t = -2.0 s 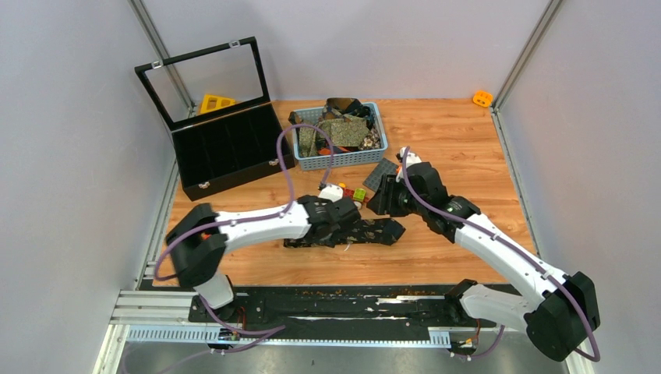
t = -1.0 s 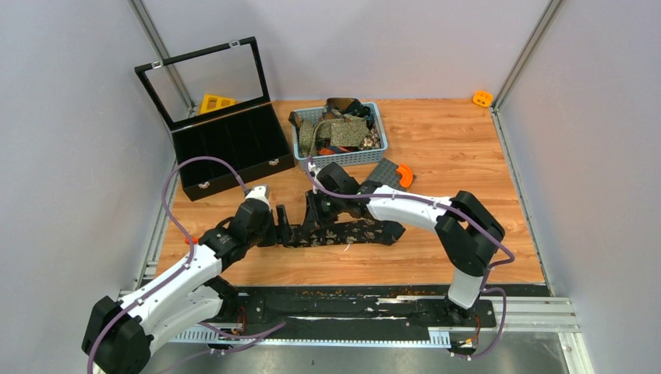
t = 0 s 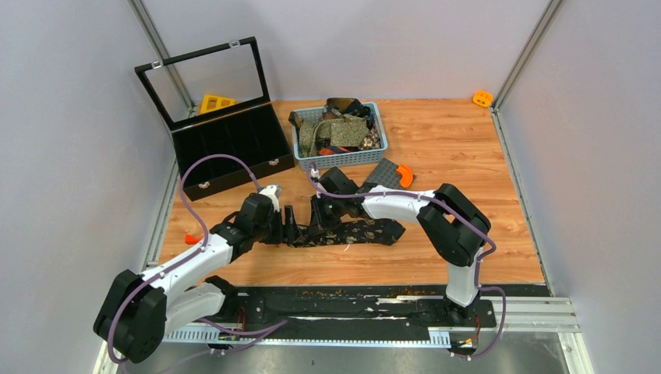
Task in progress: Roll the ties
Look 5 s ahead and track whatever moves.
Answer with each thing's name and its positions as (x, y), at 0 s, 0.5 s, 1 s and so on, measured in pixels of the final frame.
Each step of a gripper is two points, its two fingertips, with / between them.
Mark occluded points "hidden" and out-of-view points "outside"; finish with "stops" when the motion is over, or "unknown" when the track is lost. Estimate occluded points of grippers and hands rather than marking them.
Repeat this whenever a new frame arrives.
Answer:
dark floral patterned tie: (346, 232) (349, 233) (348, 233) (345, 236) (341, 241) (337, 247) stops
robot's left gripper: (281, 234)/(300, 233) (294, 232)/(301, 232) (295, 231)/(298, 231) (290, 233)/(294, 233) (288, 234)/(292, 235) (284, 231)/(288, 232) (280, 227)/(284, 229) (293, 230)/(297, 232) (300, 233)/(310, 239) (306, 229)/(328, 240) (273, 222)/(302, 228)
robot's right gripper: (310, 232)/(311, 232) (310, 232)/(311, 232) (315, 227)/(316, 227) (330, 226)/(331, 226) (331, 237)/(332, 237) (344, 231)/(345, 231) (370, 214)/(372, 214) (379, 212)/(380, 212) (380, 212)/(381, 212) (378, 214)/(379, 214) (351, 226)/(352, 226)

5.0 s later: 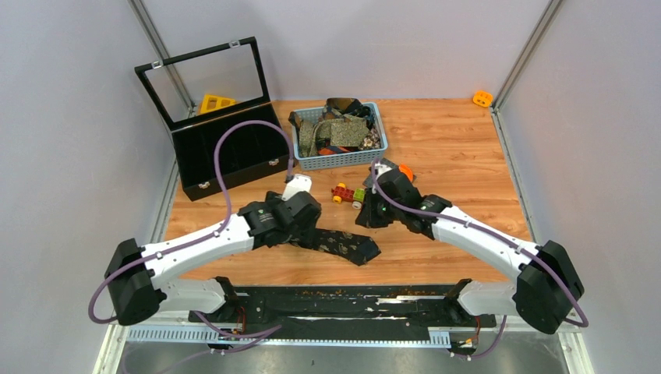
robot's left gripper: (277, 221)/(306, 228) (266, 226)/(293, 227) (272, 225)/(298, 226) (278, 231)/(301, 232) (291, 231)/(307, 231) (298, 226)/(306, 226) (294, 229)/(301, 230) (291, 229)/(299, 230) (290, 222)/(298, 225) (292, 217)/(299, 221) (303, 216)/(309, 221)
robot's right gripper: (356, 222)/(357, 222) (337, 258)/(338, 258) (345, 248)/(346, 248) (348, 247)/(349, 246) (348, 247)/(350, 246) (343, 239)/(345, 238) (341, 221)/(343, 221) (346, 235)/(347, 235) (353, 227)/(354, 227) (368, 219)/(369, 219) (373, 221)/(375, 221)

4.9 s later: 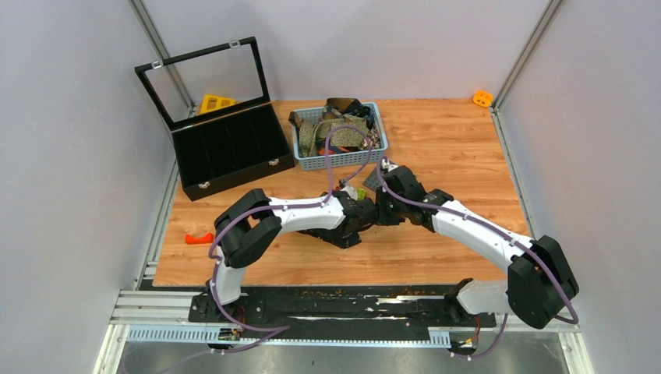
robot's left gripper: (302, 216)/(308, 221) (306, 219)/(315, 225) (314, 220)/(329, 230) (300, 206)/(324, 215) (290, 207)/(313, 213) (299, 216)/(316, 221) (310, 219)/(319, 221) (305, 219)/(313, 222) (301, 217)/(306, 221) (302, 219)/(307, 223) (312, 224)/(317, 228)
robot's right gripper: (372, 221)/(373, 221) (377, 222)/(379, 222) (378, 219)/(380, 219) (379, 220)/(381, 219) (378, 224)/(379, 224) (376, 224)/(378, 224) (375, 224)/(377, 224) (376, 225)/(377, 225) (381, 221)/(382, 221) (385, 218)/(387, 219) (398, 207)/(401, 208)

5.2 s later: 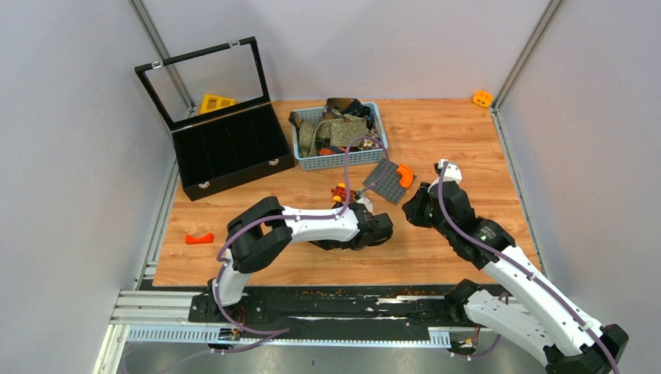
robot's left gripper: (315, 226)/(324, 233) (325, 232)/(338, 241) (339, 236)/(353, 246) (331, 223)/(348, 232) (304, 250)/(307, 251) (315, 252)/(315, 252) (325, 248)/(325, 248) (327, 247)/(327, 247) (318, 250)/(327, 252) (305, 238)/(331, 247) (308, 215)/(333, 223)
robot's right gripper: (404, 207)/(407, 207) (406, 208)/(408, 208) (406, 208)/(409, 208) (392, 211)/(394, 211) (341, 203)/(342, 203) (331, 215)/(332, 215) (328, 225)/(328, 225) (332, 228)/(332, 228) (337, 225)/(338, 225) (349, 215)/(349, 215) (360, 210)/(361, 210)

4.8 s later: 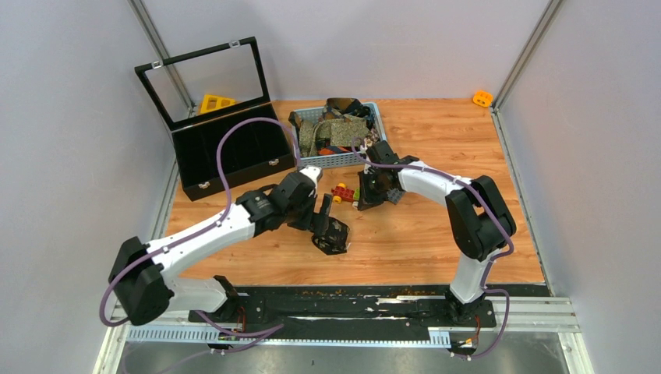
dark floral patterned tie: (330, 236) (331, 237) (333, 239) (320, 228) (277, 192) (237, 155) hidden hidden hidden hidden hidden
robot's left gripper: (300, 218)/(327, 226) (313, 223)/(337, 233) (324, 231)/(342, 238) (327, 232)/(337, 236) (275, 191)/(287, 191) (221, 151)/(233, 146) (190, 137)/(201, 130) (185, 132)/(195, 125) (174, 137)/(183, 130) stops

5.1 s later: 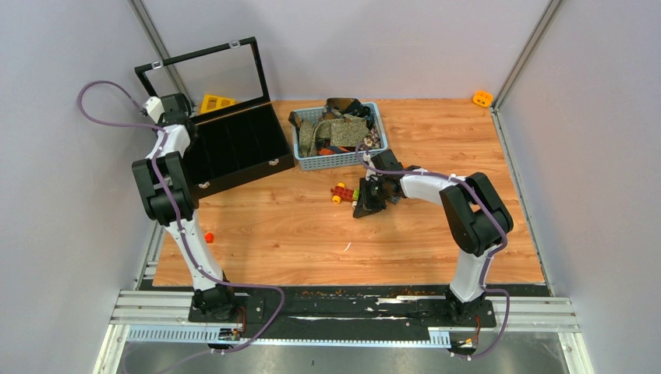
robot's left gripper: (179, 143)/(187, 133) (183, 148)/(196, 129) (182, 153)/(194, 135) (187, 146)/(192, 139) (190, 142)/(194, 137) (191, 146)/(194, 141) (180, 153)/(191, 135) (175, 158)/(189, 135) (188, 174)/(203, 150) (202, 200)/(222, 179) (228, 213)/(254, 202)
robot's right gripper: (355, 215)/(355, 215) (355, 215)/(355, 215) (354, 215)/(355, 215) (354, 215)/(355, 215) (354, 215)/(355, 215) (354, 215)/(355, 215) (354, 215)/(355, 215) (355, 214)/(355, 215) (356, 214)/(357, 214) (357, 213)/(358, 213) (359, 202)/(360, 202)

